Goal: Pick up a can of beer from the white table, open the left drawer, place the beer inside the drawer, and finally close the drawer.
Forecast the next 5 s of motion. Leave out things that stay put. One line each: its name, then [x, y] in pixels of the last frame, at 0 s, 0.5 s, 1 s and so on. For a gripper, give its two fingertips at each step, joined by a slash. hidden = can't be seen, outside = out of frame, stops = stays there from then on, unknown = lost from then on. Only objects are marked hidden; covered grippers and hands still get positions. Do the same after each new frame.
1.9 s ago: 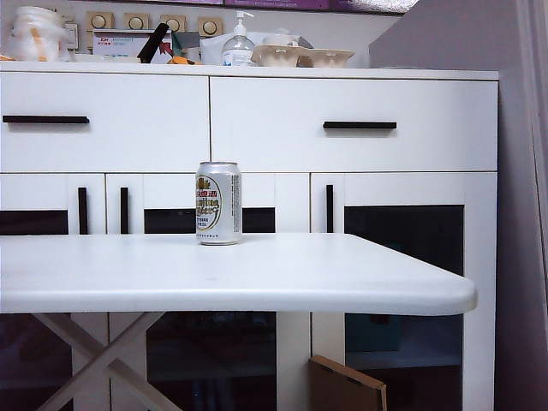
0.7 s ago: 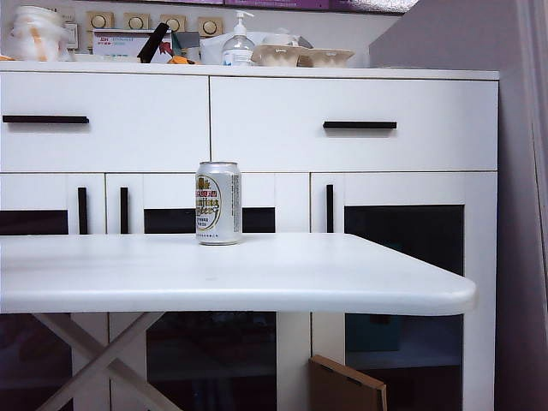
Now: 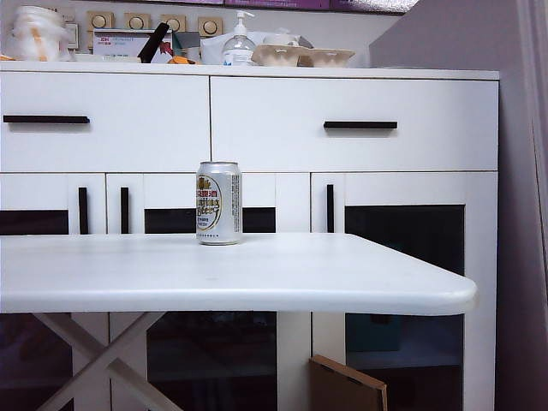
silver beer can: [219, 203] [219, 203] [219, 203] [219, 203] [219, 203] [219, 203] [219, 203] [219, 203] [219, 203] [219, 203] [225, 189]
right gripper: outside outside outside [261, 0]/[303, 15] [232, 15]/[278, 36] [196, 58]/[244, 75] [186, 108]/[232, 120] [184, 143]/[230, 153] [185, 180]/[233, 184] [189, 206]/[234, 205] [195, 191]/[240, 190]

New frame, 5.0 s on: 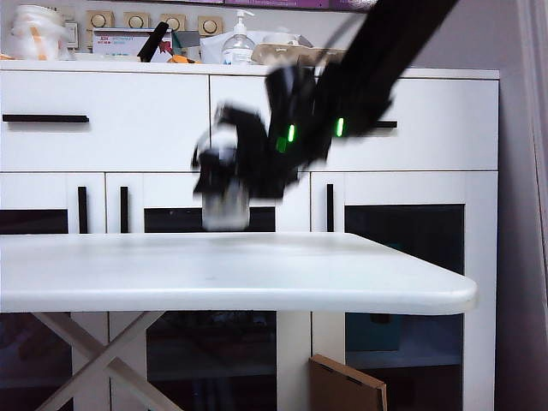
silver beer can: [225, 188] [252, 30] hidden hidden hidden hidden hidden hidden hidden hidden hidden
right gripper: [195, 190]/[241, 189] [218, 26]/[271, 29] outside outside outside outside outside outside outside outside outside
left gripper: outside outside outside outside [27, 44]/[20, 65] [51, 70]/[49, 114] [56, 77]/[54, 120] [59, 88]/[57, 129] [61, 95]/[58, 134] [59, 94]/[58, 130] [63, 102]/[60, 133]

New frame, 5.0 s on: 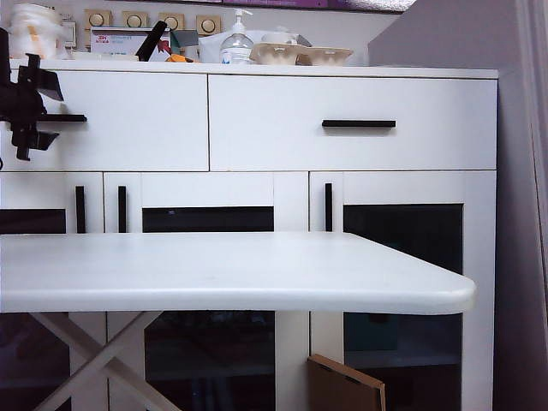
white drawer with black handle: [104, 122] [104, 122] [104, 121] [104, 117] [103, 113] [101, 105] [100, 102] stops
left gripper: [63, 101]/[60, 134] [65, 113]/[64, 123] [64, 113]/[63, 122] [54, 104]/[51, 113] [44, 93]/[40, 101] [37, 62]/[46, 91] [46, 26]/[57, 92] [50, 38]/[51, 101] [37, 43]/[29, 103] [28, 53]/[16, 112] [18, 87]/[14, 102]

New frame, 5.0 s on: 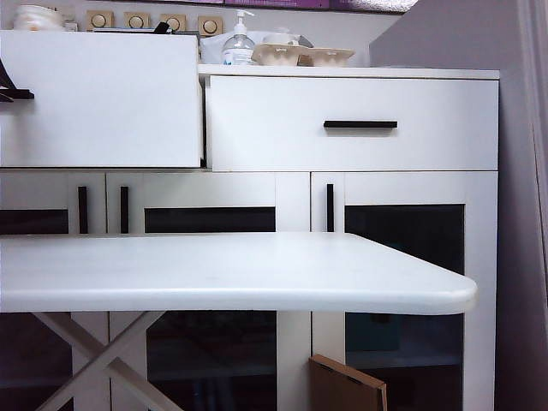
white drawer with black handle: [99, 99] [99, 98] [99, 95] [98, 90] [98, 89] [98, 89] [97, 87] [97, 83] stops

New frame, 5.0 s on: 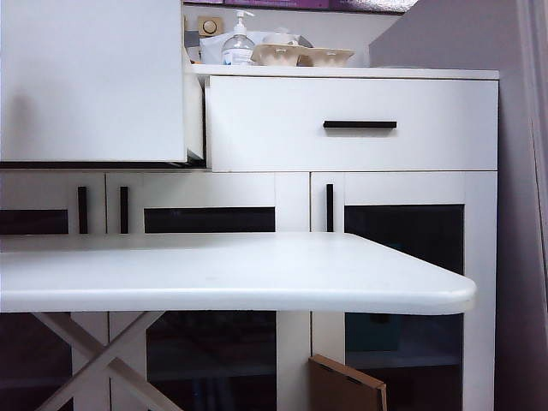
right gripper: outside outside outside outside outside outside [128, 47]/[167, 53] [122, 50]/[167, 56] [116, 50]/[168, 57] outside outside

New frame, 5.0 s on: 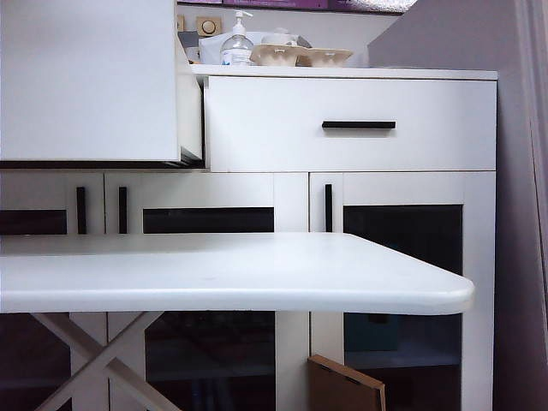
white drawer with black handle: [93, 80] [93, 80] [93, 80] [93, 80] [93, 80] [93, 80] [95, 82] [96, 85] [97, 89] [98, 97] [100, 103]
left gripper: outside outside outside outside outside outside outside [15, 53]/[22, 53] [24, 65]/[31, 65] [43, 72]/[50, 72] [62, 81]/[70, 80]

